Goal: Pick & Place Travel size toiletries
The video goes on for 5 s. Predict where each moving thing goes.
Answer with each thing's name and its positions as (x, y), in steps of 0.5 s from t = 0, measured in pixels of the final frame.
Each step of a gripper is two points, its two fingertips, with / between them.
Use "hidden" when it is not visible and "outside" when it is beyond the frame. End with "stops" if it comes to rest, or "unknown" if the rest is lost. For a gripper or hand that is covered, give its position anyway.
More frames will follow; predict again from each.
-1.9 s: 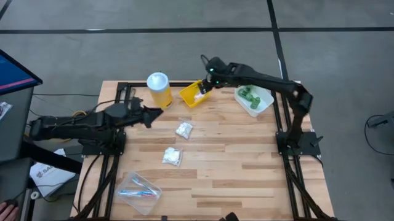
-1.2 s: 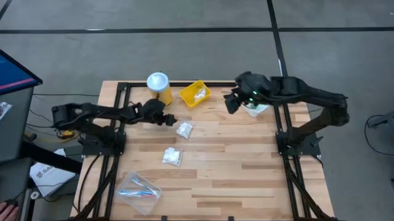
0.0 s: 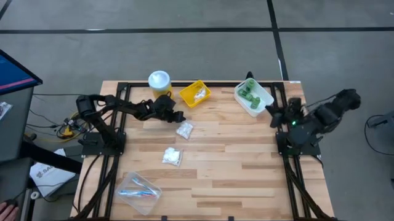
small plastic bag of white toiletries: (185, 128) (185, 130) (185, 120) (190, 110) (191, 99) (192, 89) (193, 86) (194, 88) (195, 92) (195, 91) (191, 91)
robot's left gripper: (182, 119)/(186, 119) (184, 120)/(184, 120) (187, 113)/(187, 113) (187, 102)/(187, 102) (194, 90)/(194, 90) (193, 84)/(193, 84) (195, 87)/(195, 87) (192, 84)/(192, 84) (193, 86)/(193, 86) (193, 86)/(193, 86) (191, 82)/(196, 87)
robot's right gripper: (266, 105)/(267, 105) (262, 117)/(262, 117) (263, 123)/(263, 123) (286, 122)/(286, 122) (263, 133)/(263, 133) (250, 139)/(250, 139) (248, 134)/(248, 134) stops

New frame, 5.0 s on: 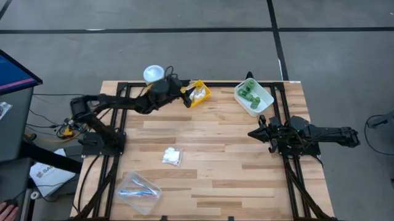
square plastic bag of white toiletries: (172, 157) (172, 157) (172, 157) (172, 157) (172, 157) (169, 156) (171, 150) (181, 123) (190, 97) (192, 92) (192, 93)
robot's left gripper: (191, 82)/(196, 87) (178, 105)/(182, 114) (173, 133)/(175, 142) (183, 144)/(182, 153) (182, 148)/(182, 156) (181, 151)/(181, 151) (183, 145)/(183, 145) (189, 120)/(189, 120) (194, 86)/(194, 86) (197, 84)/(197, 84) (199, 87)/(200, 88)

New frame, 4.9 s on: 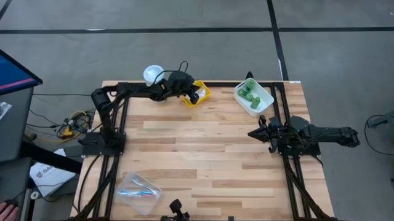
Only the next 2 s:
robot's left gripper: (199, 88)/(199, 88) (198, 76)/(202, 82) (161, 76)/(161, 77) (151, 99)/(151, 99) (153, 107)/(153, 107)

